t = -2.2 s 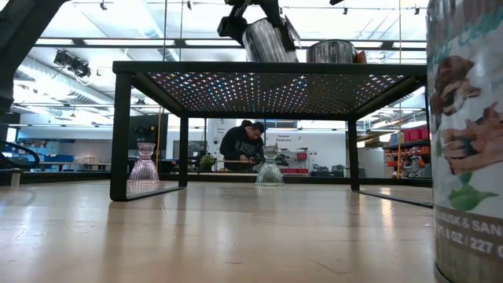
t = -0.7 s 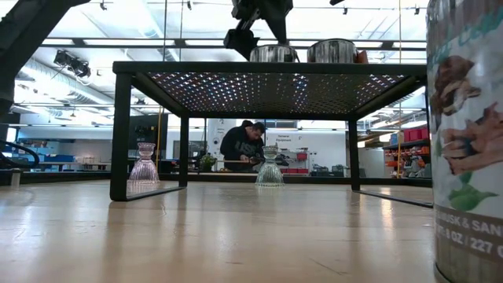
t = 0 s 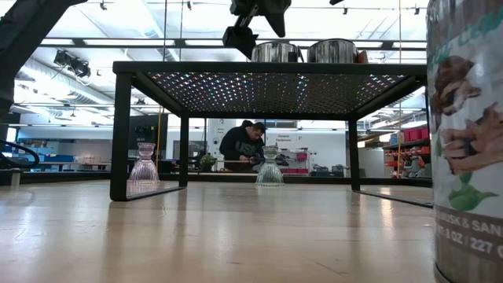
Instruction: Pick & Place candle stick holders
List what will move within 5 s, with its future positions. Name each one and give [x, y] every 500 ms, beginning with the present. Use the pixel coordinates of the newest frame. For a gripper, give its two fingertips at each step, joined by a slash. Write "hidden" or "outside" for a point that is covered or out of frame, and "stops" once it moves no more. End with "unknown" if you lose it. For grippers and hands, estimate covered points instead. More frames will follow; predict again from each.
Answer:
ribbed metal candle tin with label and tag: [481, 138] [481, 138] [481, 138] [481, 138] [481, 138] [481, 138] [481, 138] [481, 138] [481, 138] [479, 138] [454, 138]
robot's left gripper: [261, 62]/[281, 33] [231, 42]/[247, 17] [212, 34]/[224, 18] [195, 9]/outside [194, 4]/outside [194, 1]/outside [195, 0]/outside outside stops
robot's right gripper: outside/[333, 6] outside/[333, 6] outside/[335, 6] outside outside outside outside outside outside outside [370, 5]/outside

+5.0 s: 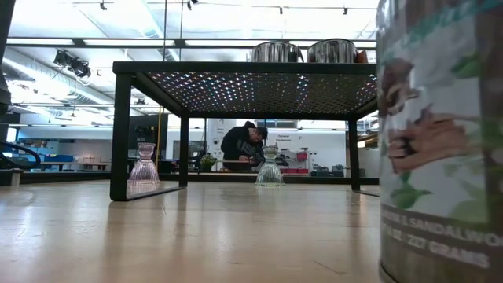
ribbed metal candle tin with label and tag: [454, 138] [401, 138] [265, 138] [248, 138] [203, 138] [167, 138] [122, 138] [122, 138] [122, 138] [102, 138] [58, 138]
robot's right gripper: [370, 5]/outside [271, 8]/[472, 104] outside/[356, 74] outside/[323, 68] outside/[327, 77] outside/[296, 71] outside outside outside/[273, 56] outside/[232, 74] outside/[122, 113]

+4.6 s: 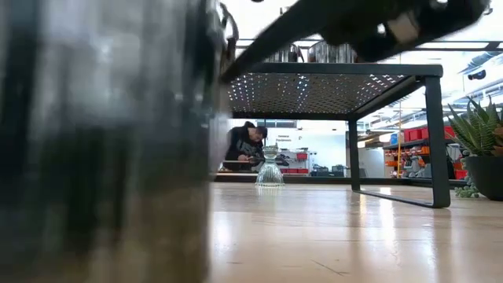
ribbed metal candle tin with label and tag: [96, 138] [49, 138] [32, 137] [22, 135] [22, 135] [22, 135] [22, 135] [22, 135] [22, 135] [22, 135] [18, 134]
robot's right gripper: outside/[204, 96] outside/[108, 122] outside/[68, 95] outside/[133, 37] outside outside outside outside outside outside outside

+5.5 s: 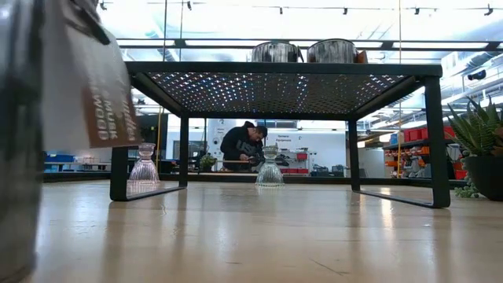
ribbed metal candle tin with label and tag: [13, 132] [4, 107] [3, 90] [2, 90] hidden hidden hidden [235, 4] [223, 11] [187, 22] [181, 38]
robot's left gripper: outside outside outside outside outside outside outside outside [216, 0]/outside [158, 31]/[180, 0] [169, 48]/[193, 28]

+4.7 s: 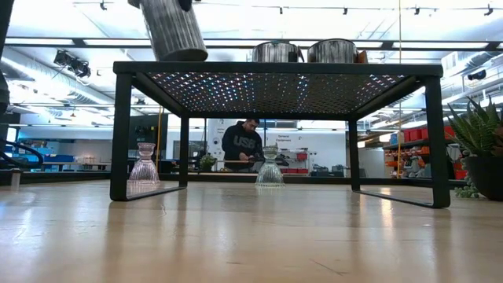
ribbed metal candle tin with label and tag: [173, 27] [186, 45] [197, 59] [204, 61] [210, 61] [214, 61] [218, 61] [222, 61] [223, 60] [223, 63] [223, 65]
robot's left gripper: [161, 33]/[183, 8] [176, 56]/[200, 37] [187, 69]/[212, 50] [201, 71]/[228, 49] [195, 72]/[223, 51] [200, 72]/[228, 50] [210, 71]/[239, 47] [212, 71]/[240, 47] [216, 69]/[240, 43] stops

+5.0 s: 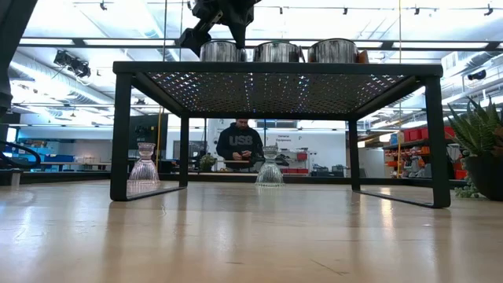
robot's left gripper: [216, 71]/[241, 45] [215, 69]/[241, 41] [209, 58]/[232, 32] [163, 67]/[186, 56] [137, 120]/[157, 113] [133, 143]/[154, 136] [141, 144]/[161, 137] [137, 148]/[156, 145] [140, 149]/[156, 147] [143, 148]/[152, 147] [142, 138]/[147, 138]

